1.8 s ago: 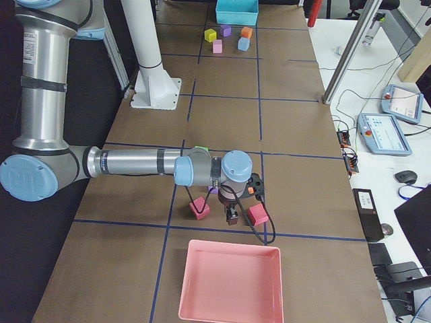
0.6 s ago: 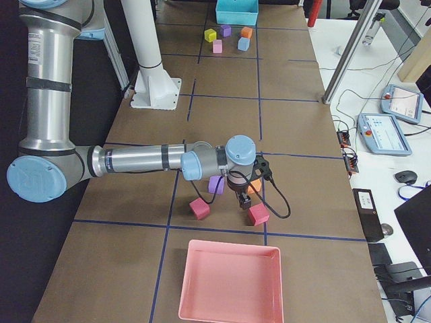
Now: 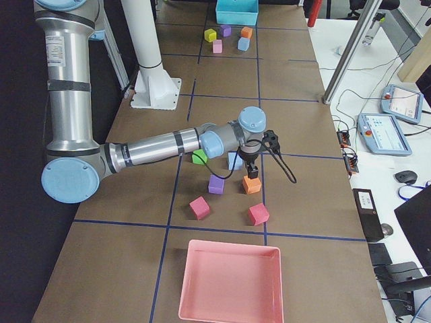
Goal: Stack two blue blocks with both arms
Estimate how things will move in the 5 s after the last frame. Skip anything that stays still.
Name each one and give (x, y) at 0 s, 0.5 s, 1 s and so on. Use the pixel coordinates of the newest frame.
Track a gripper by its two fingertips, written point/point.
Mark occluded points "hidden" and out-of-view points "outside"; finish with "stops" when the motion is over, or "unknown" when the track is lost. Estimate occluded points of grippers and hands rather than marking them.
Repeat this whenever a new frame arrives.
light blue block: (235, 161) (235, 161) (235, 161) (235, 161) (237, 156) (239, 151) (241, 143) (243, 122) (244, 100) (244, 93) (244, 94)
robot's right gripper: (244, 157)/(250, 175) (244, 140)/(247, 157) (240, 142)/(243, 157) (237, 149)/(240, 164) (234, 154)/(237, 169) (231, 158)/(234, 170) (239, 140)/(241, 148) (247, 106)/(247, 113) (244, 93)/(244, 99) (243, 92)/(242, 99) (247, 83)/(246, 93)

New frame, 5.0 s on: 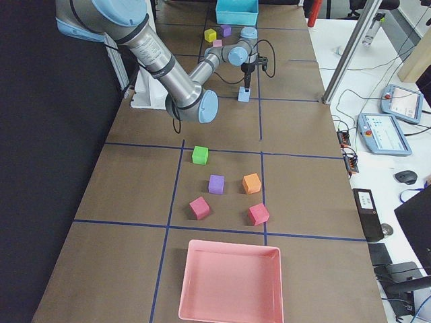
robot's left gripper: outside/(233, 1) outside/(233, 1) outside outside (249, 7)/(245, 12) (247, 33)/(242, 38) (246, 38)/(241, 44) (246, 39)/(240, 45) (244, 41)/(239, 47) (244, 44)/(240, 49) (246, 46)/(244, 49)
robot's right gripper: (248, 82)/(247, 92) (258, 87)/(260, 98) (262, 129)/(270, 143) (245, 179)/(256, 199) (227, 199)/(235, 222) stops

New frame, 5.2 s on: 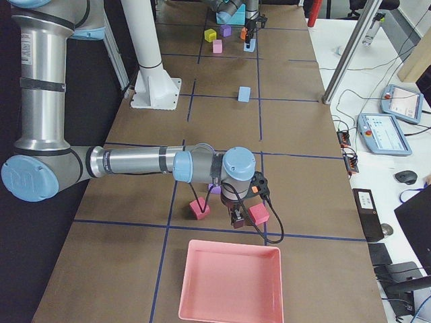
light blue block: (250, 45) (249, 60) (246, 74) (244, 82) (245, 83) stops
robot's left gripper: (249, 46)/(247, 49) (249, 59)/(249, 63) (246, 75)/(245, 80) (244, 82)/(243, 87) (245, 84)/(244, 90) (245, 84)/(244, 90) (246, 83)/(244, 92) (247, 77)/(245, 86) (246, 63)/(244, 71) (245, 36)/(241, 43) (237, 7)/(234, 12)

